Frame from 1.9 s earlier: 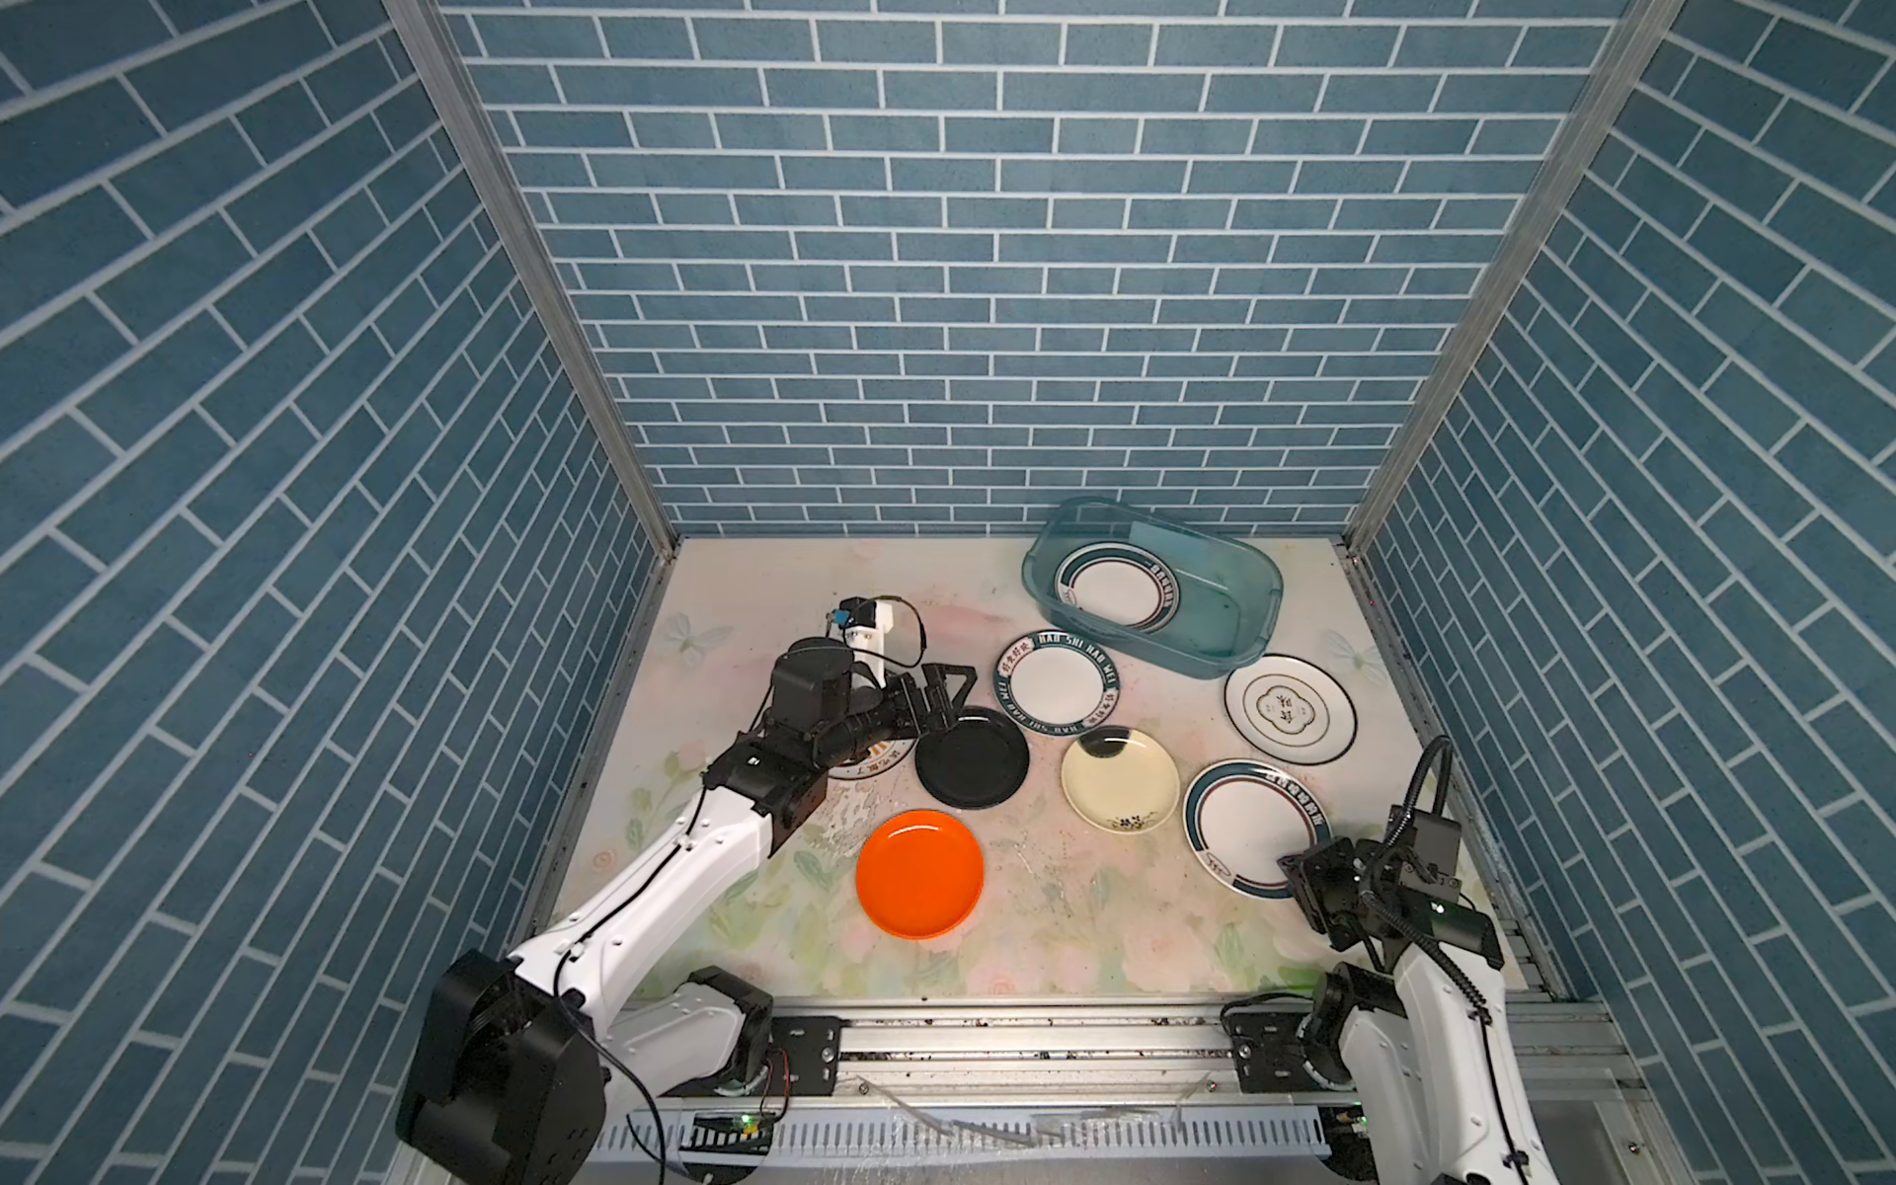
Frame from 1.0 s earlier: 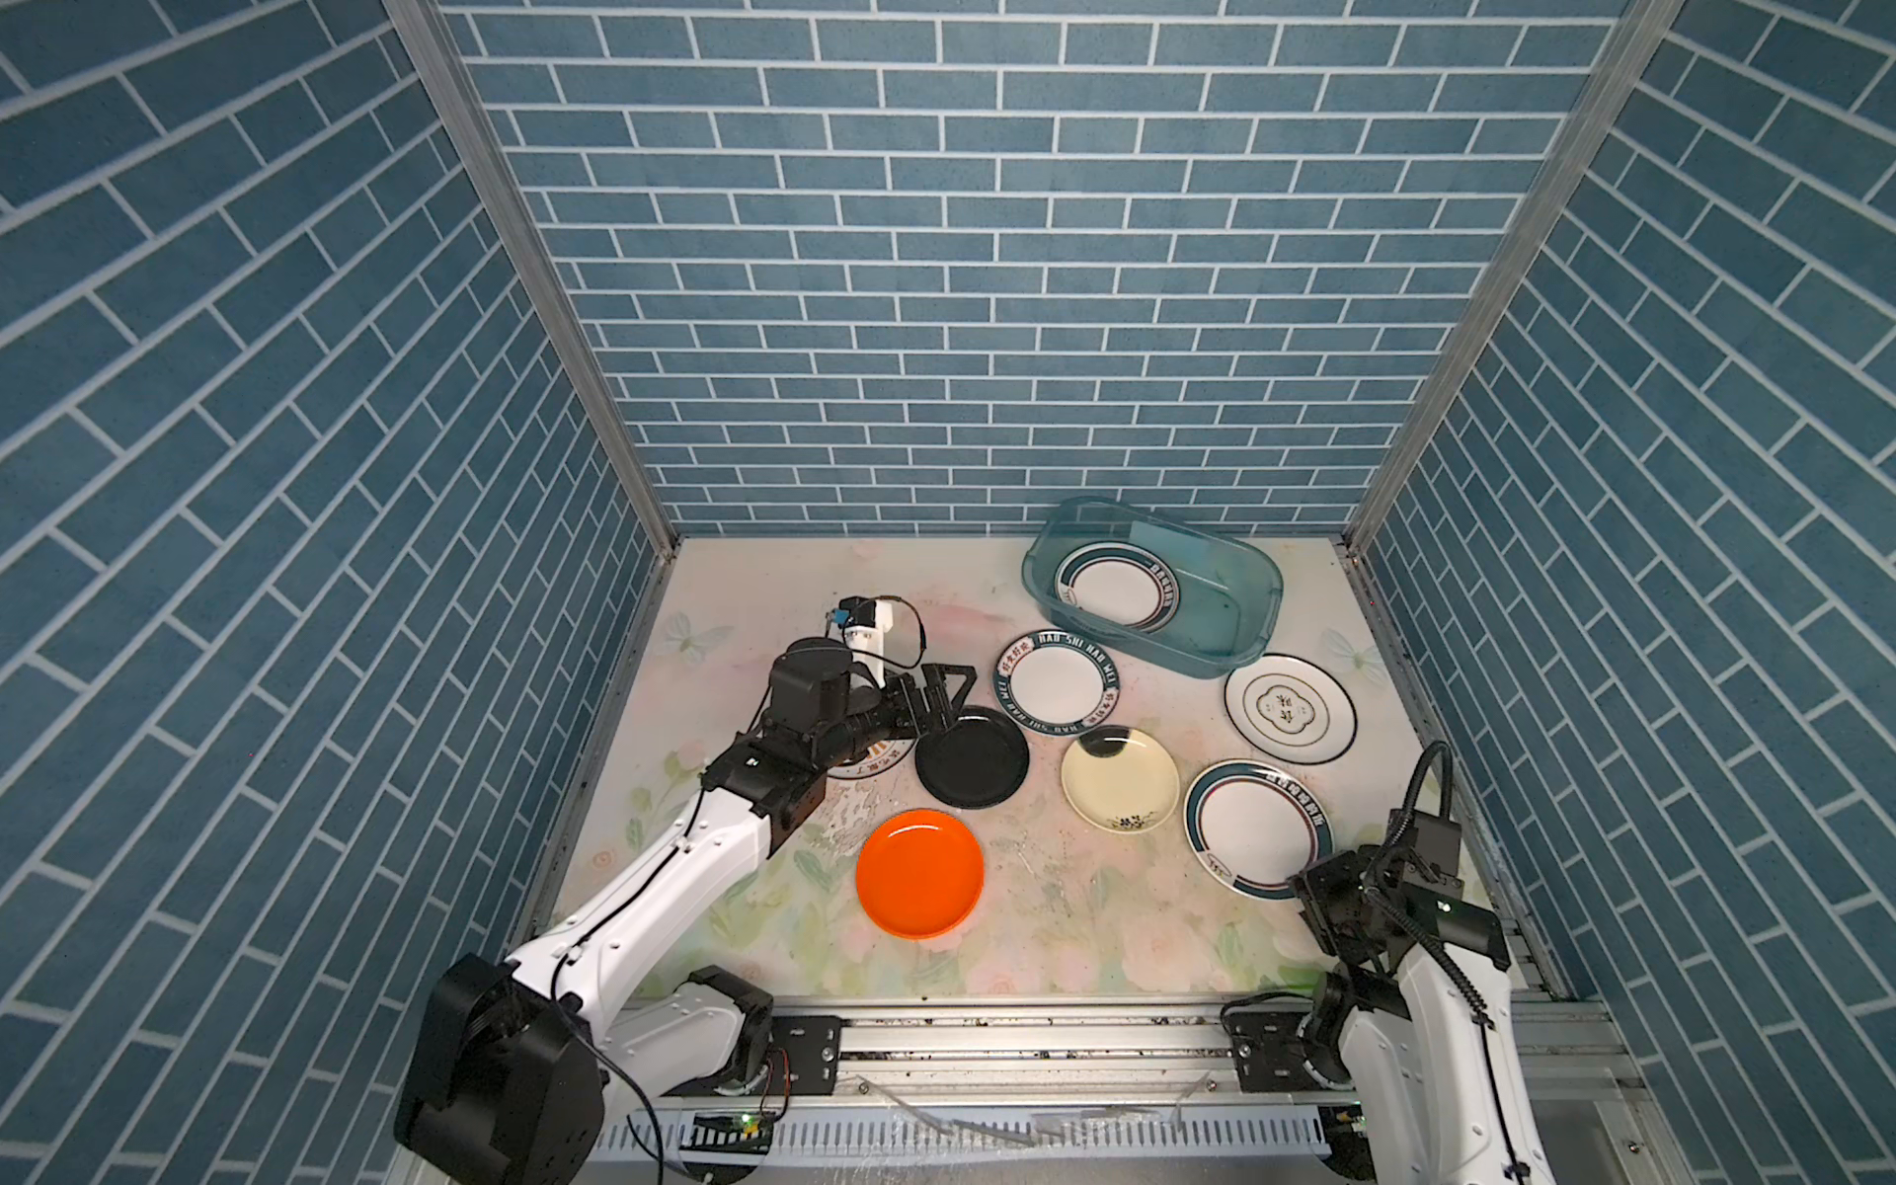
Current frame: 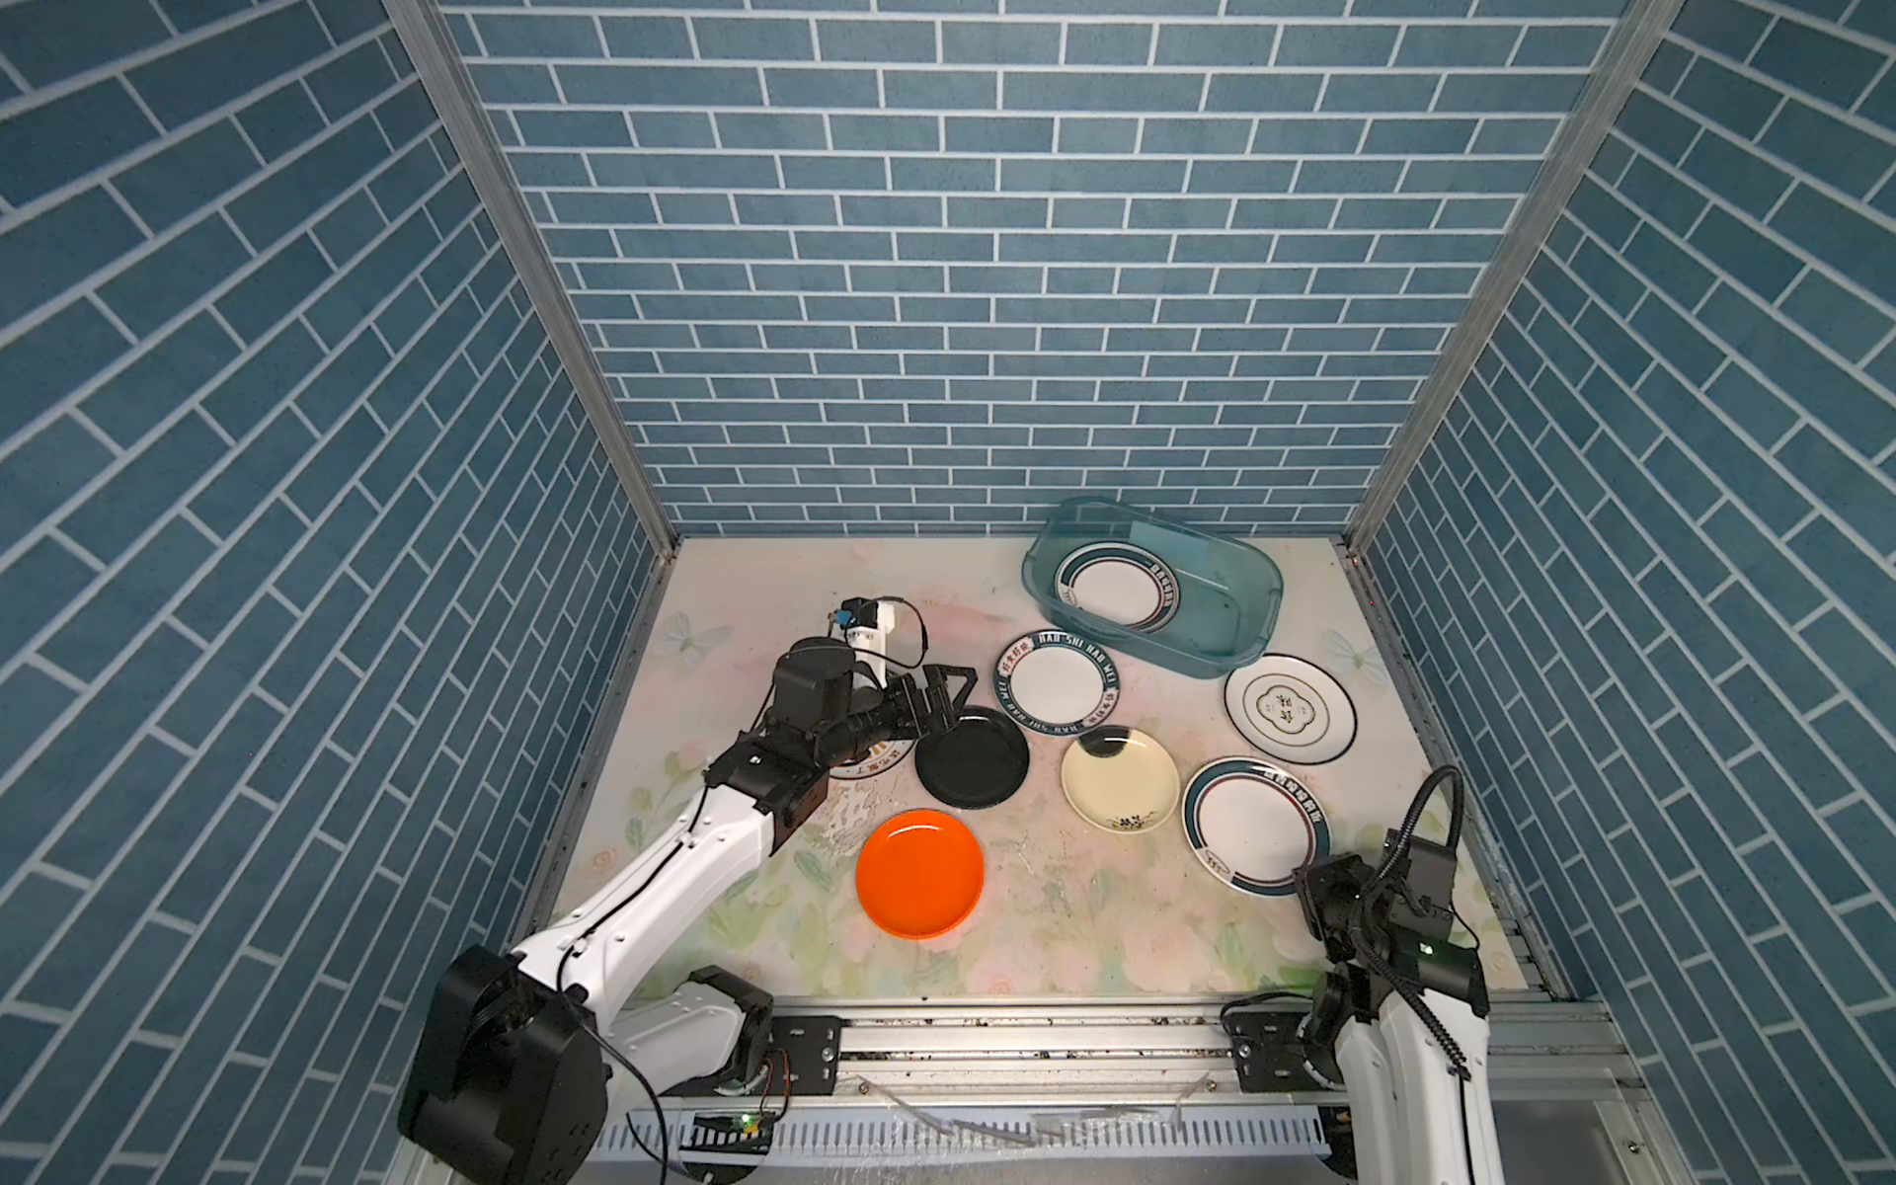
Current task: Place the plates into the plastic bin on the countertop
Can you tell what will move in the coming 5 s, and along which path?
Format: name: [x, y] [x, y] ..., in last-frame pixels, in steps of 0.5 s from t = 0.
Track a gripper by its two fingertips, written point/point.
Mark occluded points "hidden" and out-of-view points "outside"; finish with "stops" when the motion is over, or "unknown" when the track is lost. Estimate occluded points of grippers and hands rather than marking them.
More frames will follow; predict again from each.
white plate with green and red rim: [1253, 824] [1253, 824] [1253, 821] [1254, 817] [1256, 813] [1260, 786] [1264, 754] [1275, 704] [1227, 641] [1176, 584] [1143, 557]
robot's right gripper: [1295, 873]/[1300, 889] [1295, 876]/[1299, 890] [1288, 872]/[1292, 885] [1287, 869]/[1289, 876] [1295, 861]/[1296, 866] [1301, 864]/[1302, 868] [1304, 836]/[1305, 840] [1320, 758]/[1322, 761] [1284, 680]/[1286, 683] [1228, 607]/[1230, 610] [1186, 575]/[1188, 577]

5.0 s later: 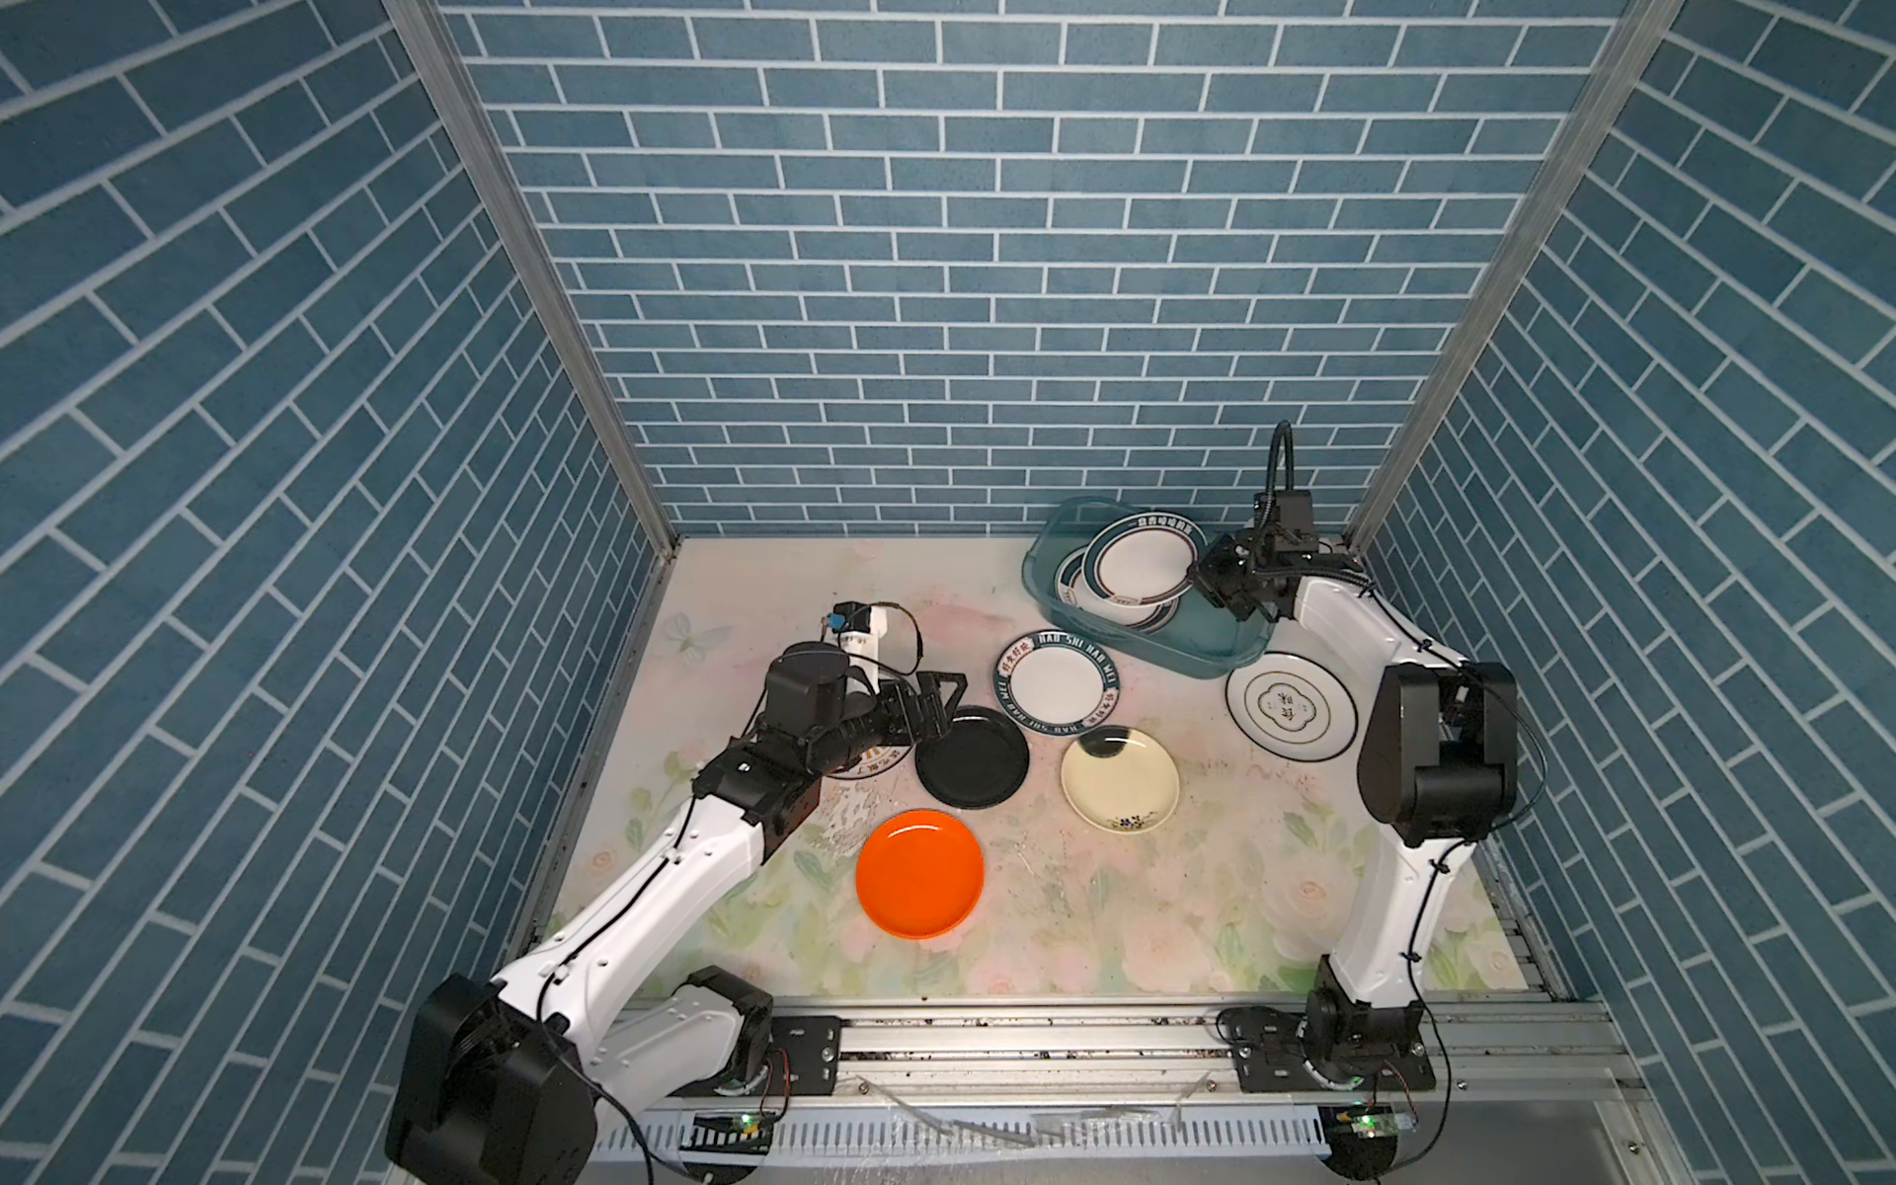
white plate with green and red rim: [1143, 557] [1126, 581] stops
robot's left gripper: [903, 685]/[964, 681] [901, 683]/[964, 680] [901, 683]/[964, 680] [892, 689]/[956, 685] [872, 710]/[933, 690] [824, 743]/[864, 696] [828, 767]/[859, 713] [827, 785]/[855, 727] [834, 771]/[857, 717] [839, 751]/[852, 721] [849, 736]/[853, 726]
robot's right gripper: [1186, 575]/[1188, 577] [1161, 592]/[1163, 594] [1142, 584]/[1167, 608] [1152, 577]/[1198, 609] [1185, 654]/[1234, 684] [1171, 708]/[1210, 733] [1170, 716]/[1203, 738] [1175, 722]/[1207, 741] [1177, 732]/[1209, 753] stops

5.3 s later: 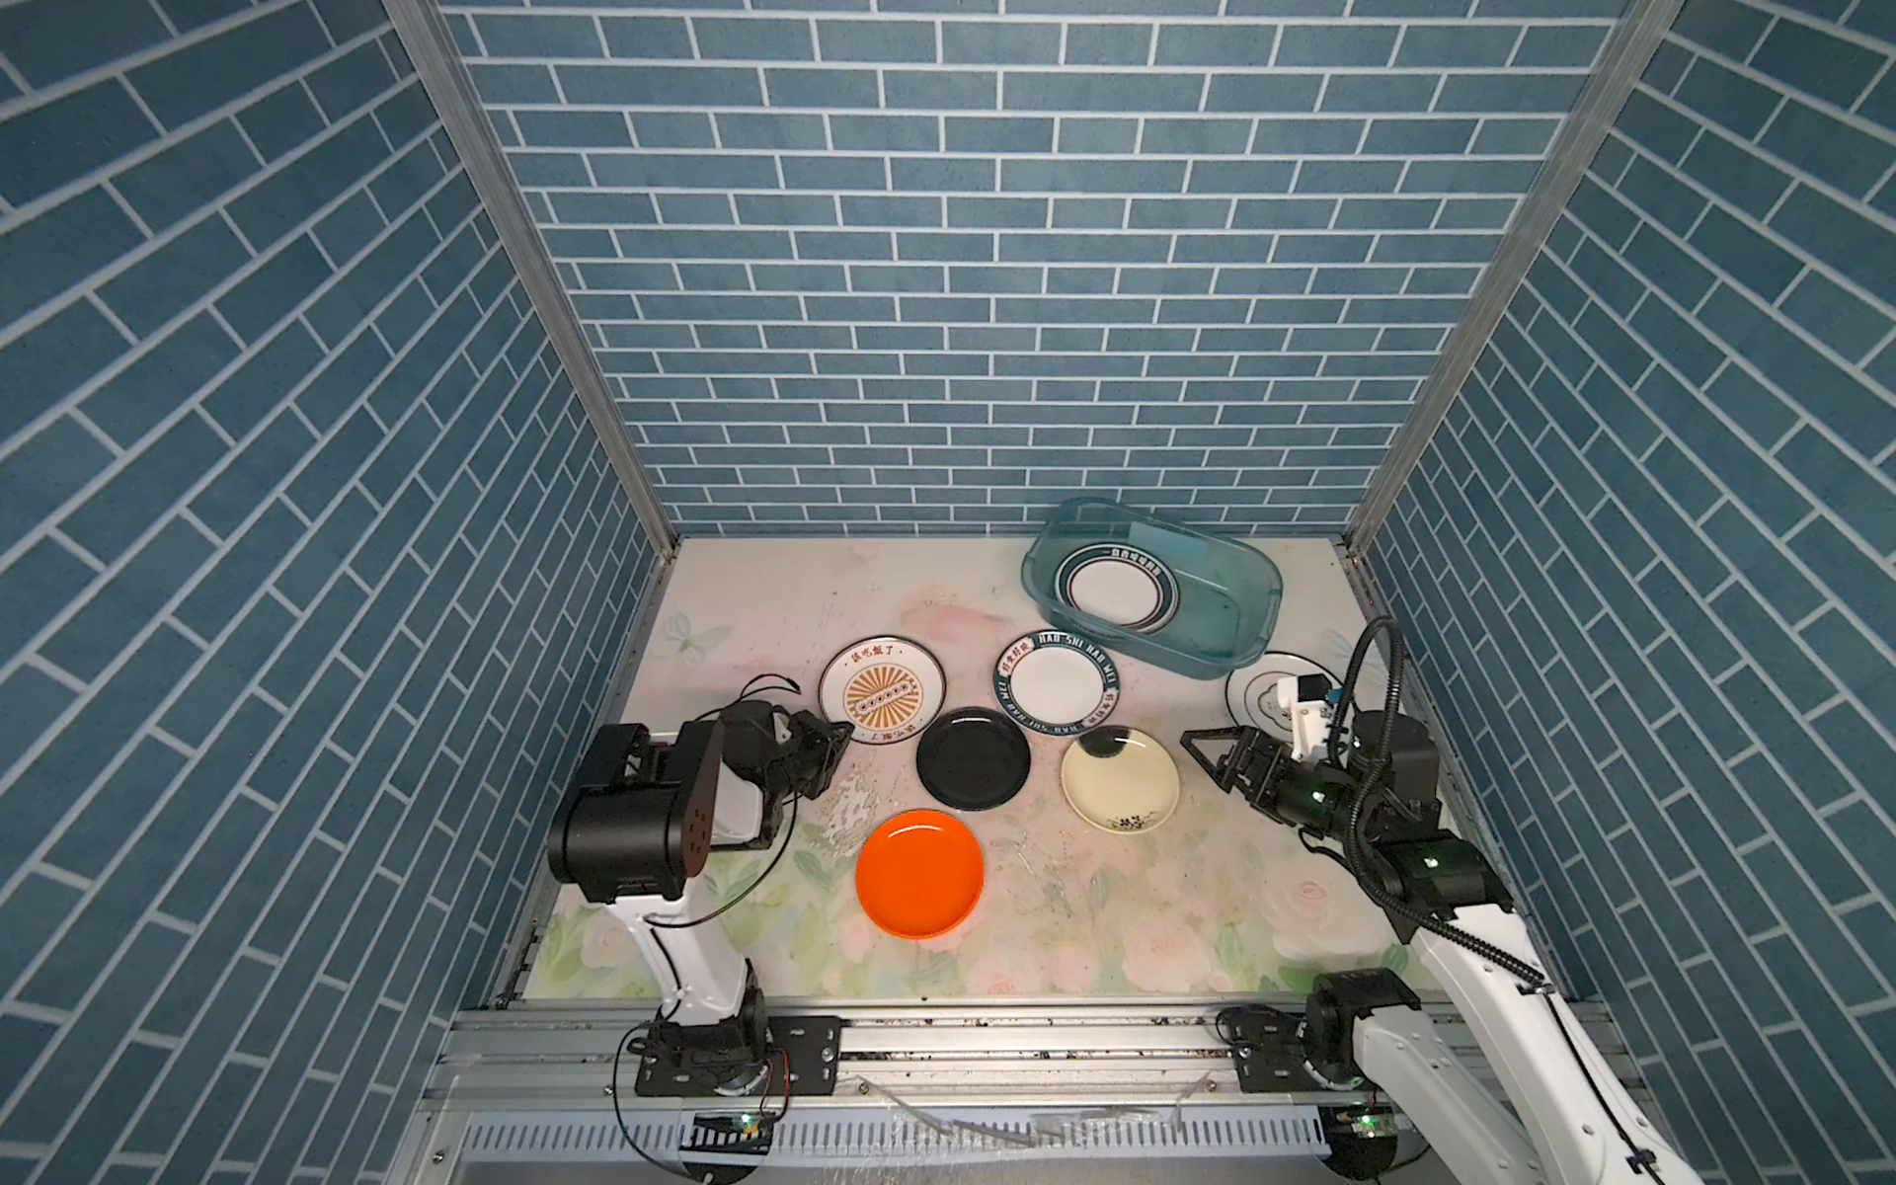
plate with orange sunburst: [883, 687] [879, 688] [890, 653] [932, 637] [1009, 668] [1046, 651] [1086, 611] [1126, 572] [1141, 553] [1129, 552] [1124, 570]
robot's left gripper: [851, 732]/[852, 729] [845, 734]/[846, 731] [827, 653]/[829, 651] [888, 675]/[890, 673] [959, 696]/[961, 695] [969, 697]/[971, 696] [961, 664]/[1005, 637] [926, 637]/[970, 607] [918, 625]/[962, 593] [904, 626]/[952, 596] [902, 630]/[950, 599]
robot's right gripper: [1184, 738]/[1217, 760] [1181, 739]/[1214, 763] [1180, 717]/[1211, 742] [1124, 676]/[1150, 695] [1088, 667]/[1111, 681] [1096, 665]/[1098, 666] [1114, 615]/[1115, 616] [1193, 577]/[1194, 579] [1200, 566]/[1202, 568] [1180, 559]/[1181, 560] [1173, 579]/[1175, 581]

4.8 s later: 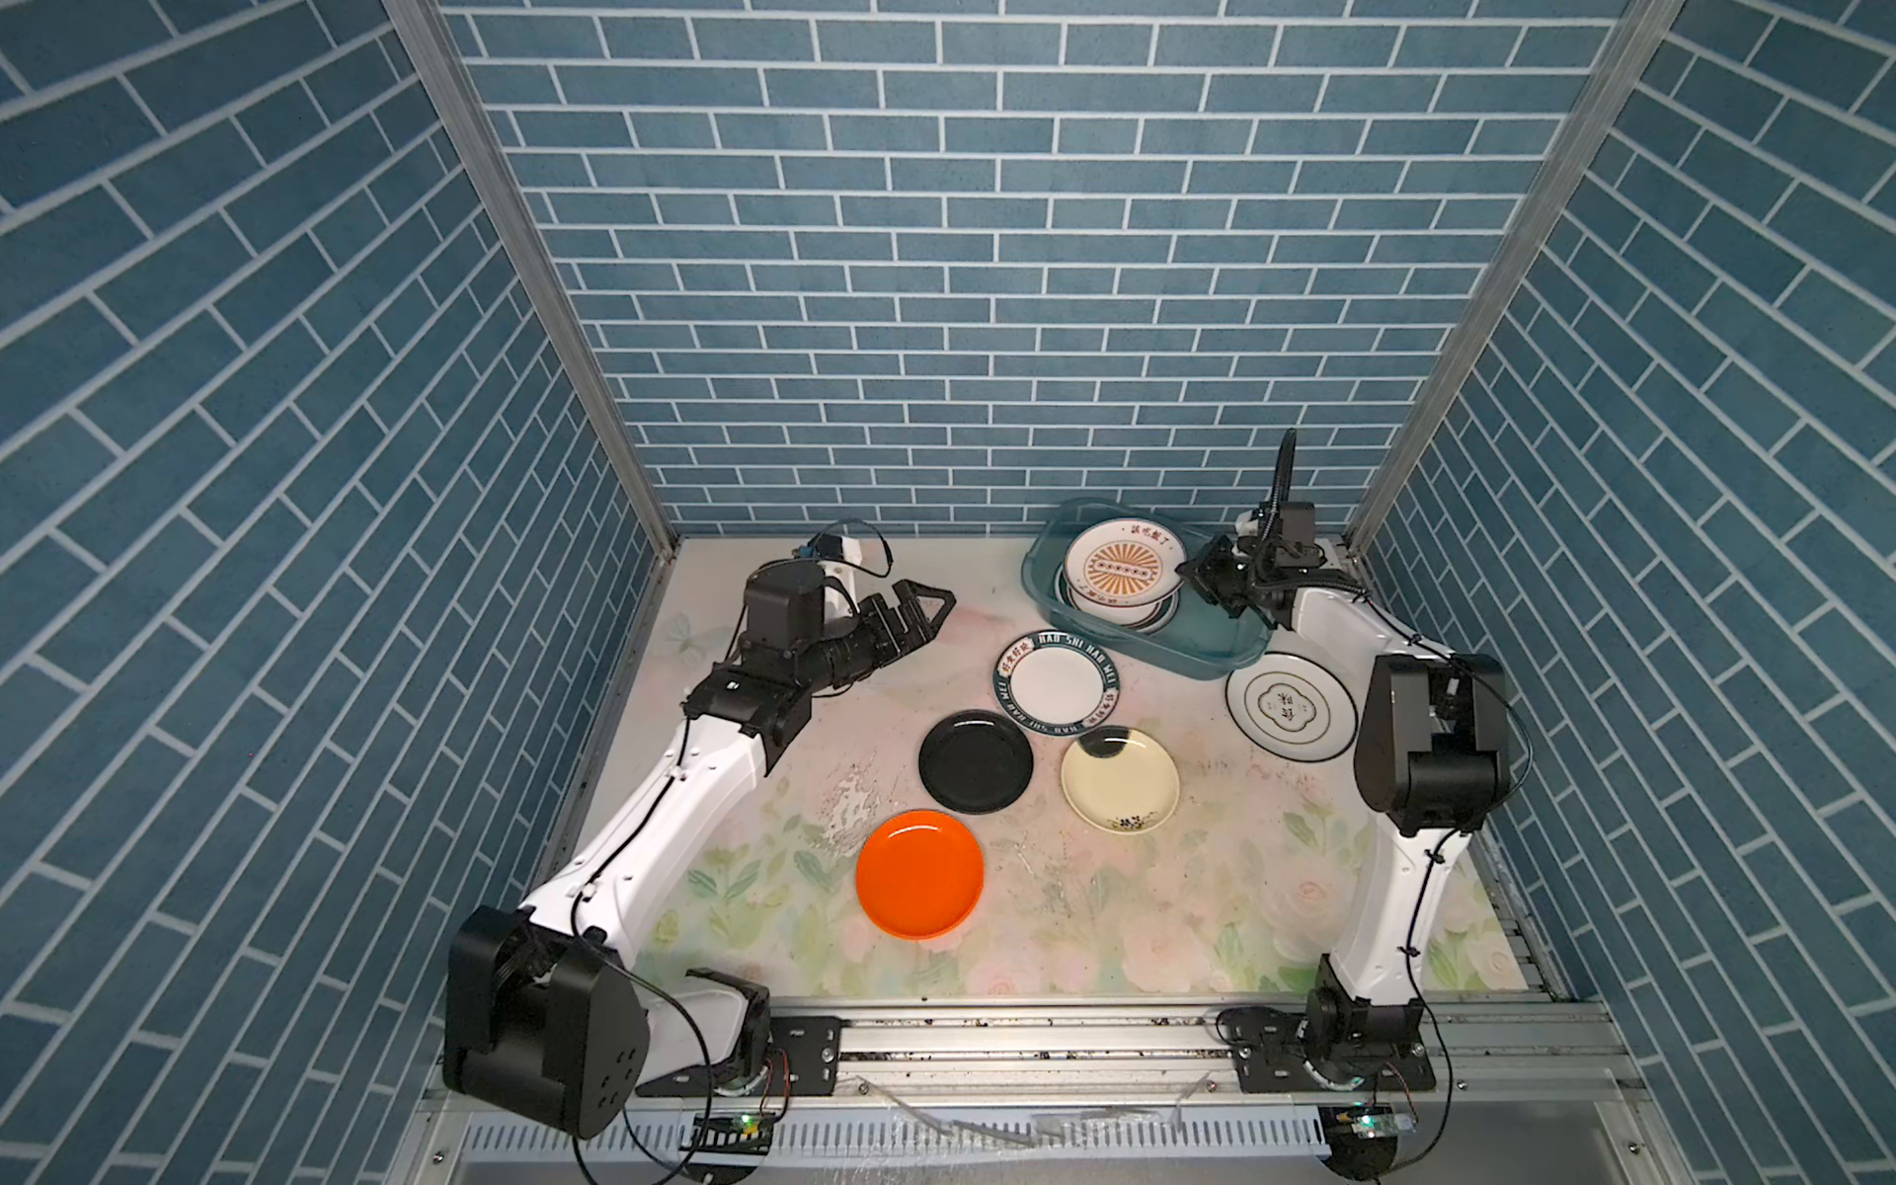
robot's left gripper: [903, 628]/[952, 598] [901, 631]/[948, 600] [898, 632]/[945, 600] [894, 635]/[941, 603] [898, 620]/[942, 591] [933, 609]/[974, 577] [970, 622]/[1011, 590] stops
robot's right gripper: [1177, 567]/[1178, 569] [1172, 582]/[1173, 583] [1151, 561]/[1169, 580] [1169, 565]/[1196, 589] [1266, 608]/[1311, 656] [1311, 694]/[1352, 754] [1297, 739]/[1328, 801] [1302, 745]/[1317, 787] [1301, 724]/[1307, 756] [1304, 739]/[1304, 743] [1315, 749]/[1315, 752]

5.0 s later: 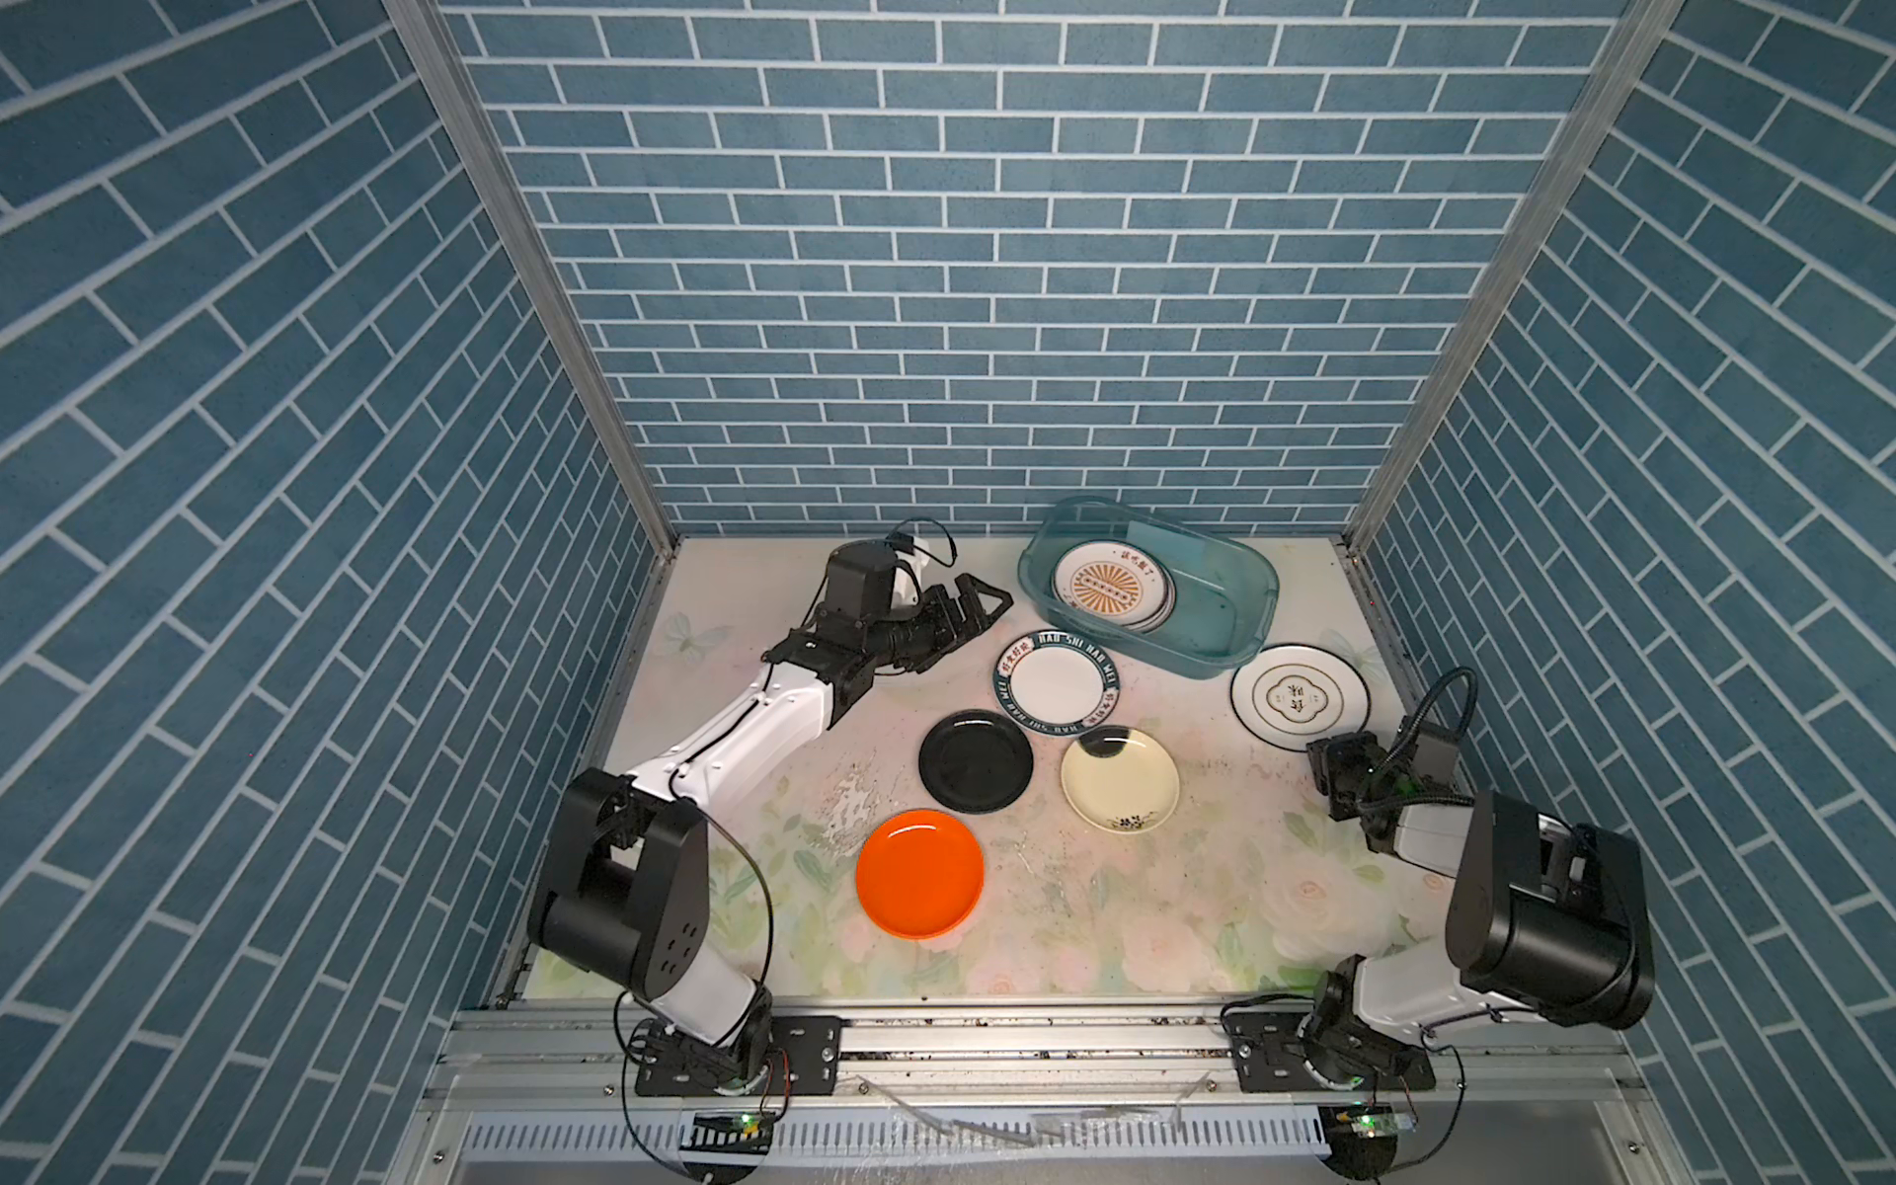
white plate with thin dark rim: [1300, 696] [1322, 724] [1369, 697] [1336, 667] [1298, 625] [1217, 572] [1161, 531] [1124, 537] [1108, 558] [1105, 572] [1108, 581]
robot's left gripper: [965, 631]/[1010, 600] [966, 632]/[1011, 600] [967, 634]/[1012, 603] [966, 632]/[1011, 601] [949, 644]/[991, 613] [931, 632]/[967, 604] [920, 629]/[961, 606] [895, 629]/[939, 603] stops
robot's right gripper: [1312, 746]/[1312, 749] [1335, 771]/[1336, 775] [1391, 750]/[1393, 754] [1367, 735]/[1369, 738] [1334, 683]/[1336, 685] [1254, 621]/[1256, 623] [1199, 558]/[1201, 560] [1164, 556]/[1166, 558] [1141, 581]/[1143, 583] [1136, 582]/[1152, 598] [1142, 566]/[1163, 588]

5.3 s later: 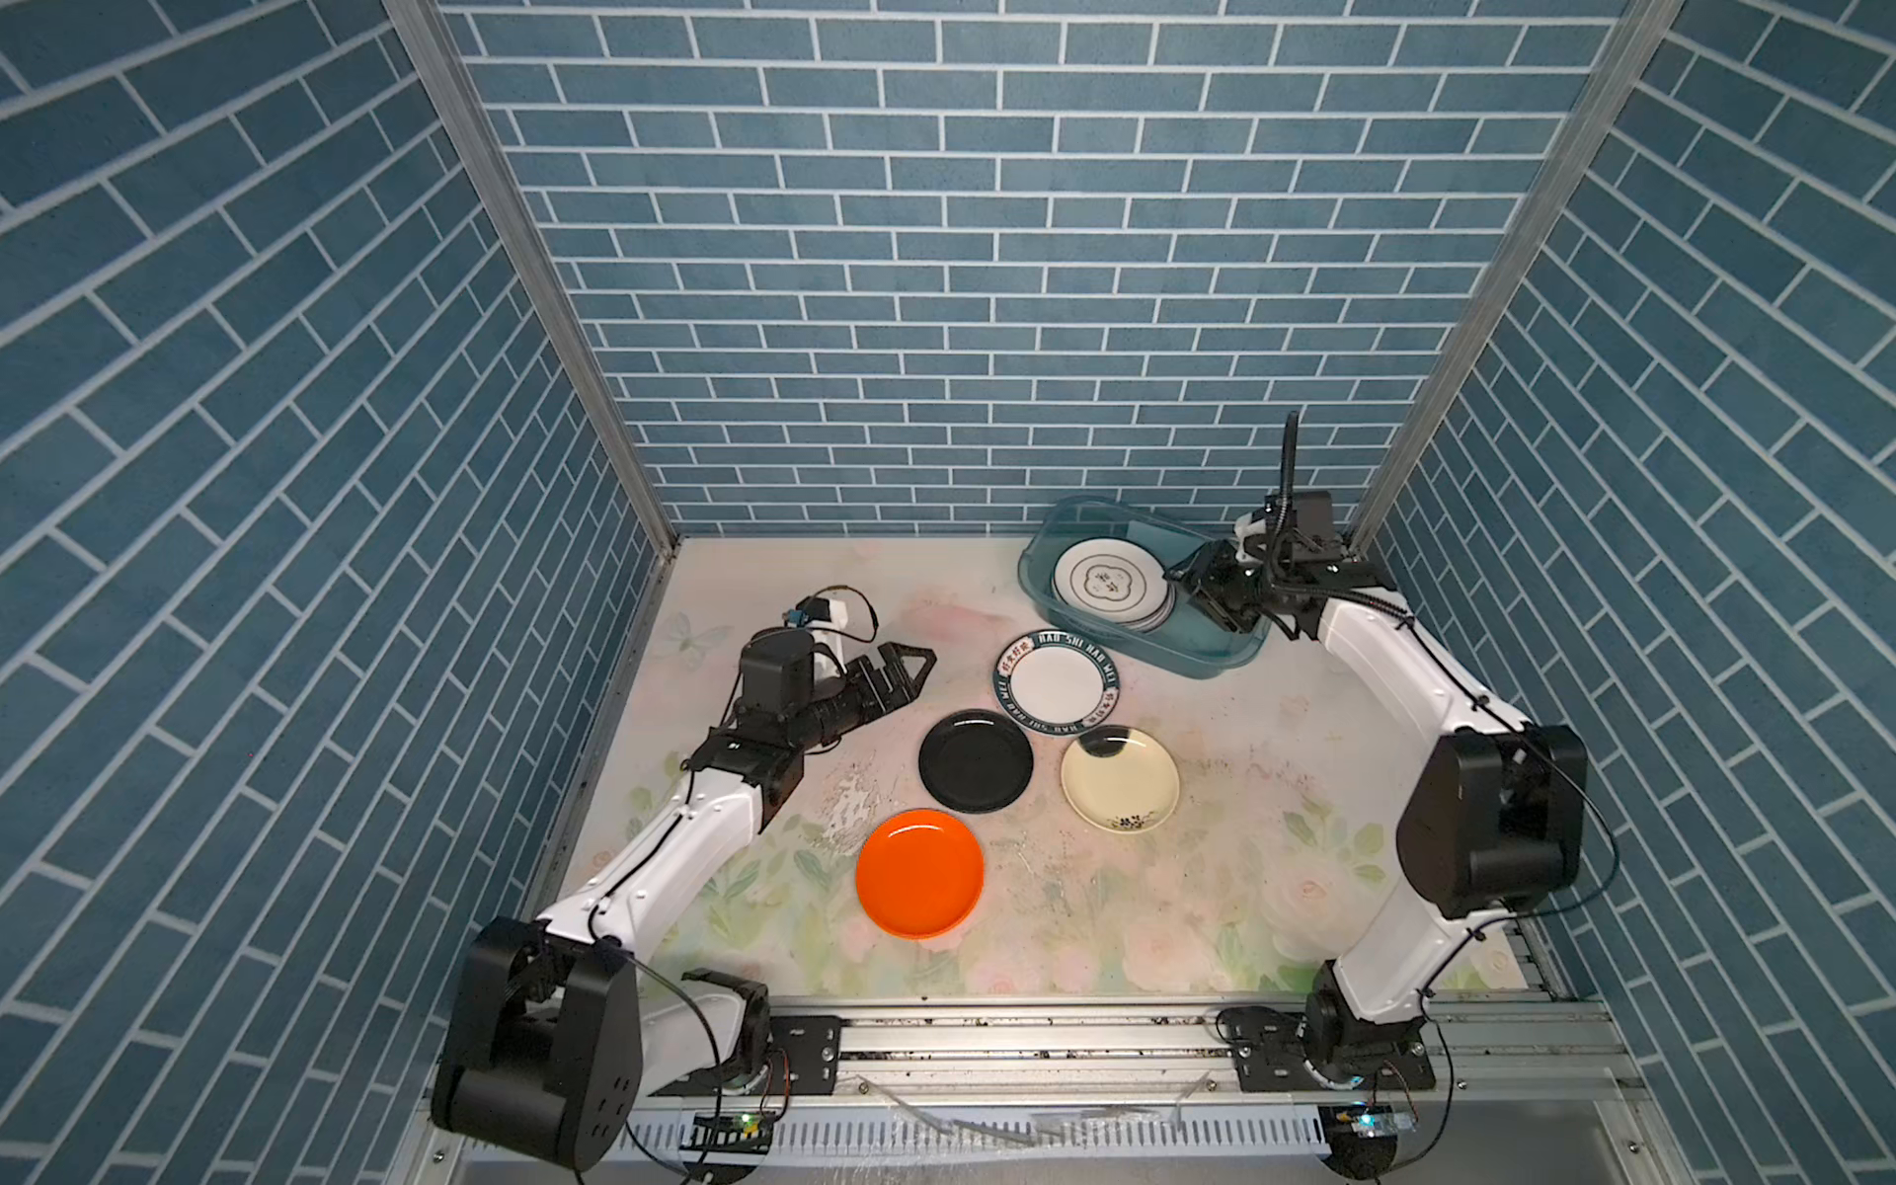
robot's left gripper: [887, 681]/[934, 656] [894, 711]/[944, 689] [916, 718]/[966, 696] [953, 690]/[1004, 671] [968, 664]/[1017, 652] [974, 681]/[1015, 667] [986, 673]/[1017, 661] [994, 672]/[1019, 664] [1003, 673]/[1012, 670] [1002, 658]/[1006, 657] [952, 659]/[954, 657]
robot's right gripper: [1163, 574]/[1186, 597] [1175, 650]/[1200, 675] [1165, 673]/[1200, 710] [1158, 699]/[1191, 734] [1164, 705]/[1196, 739] [1165, 711]/[1198, 743] [1165, 715]/[1198, 747] [1165, 715]/[1197, 748] [1164, 717]/[1198, 750] stops

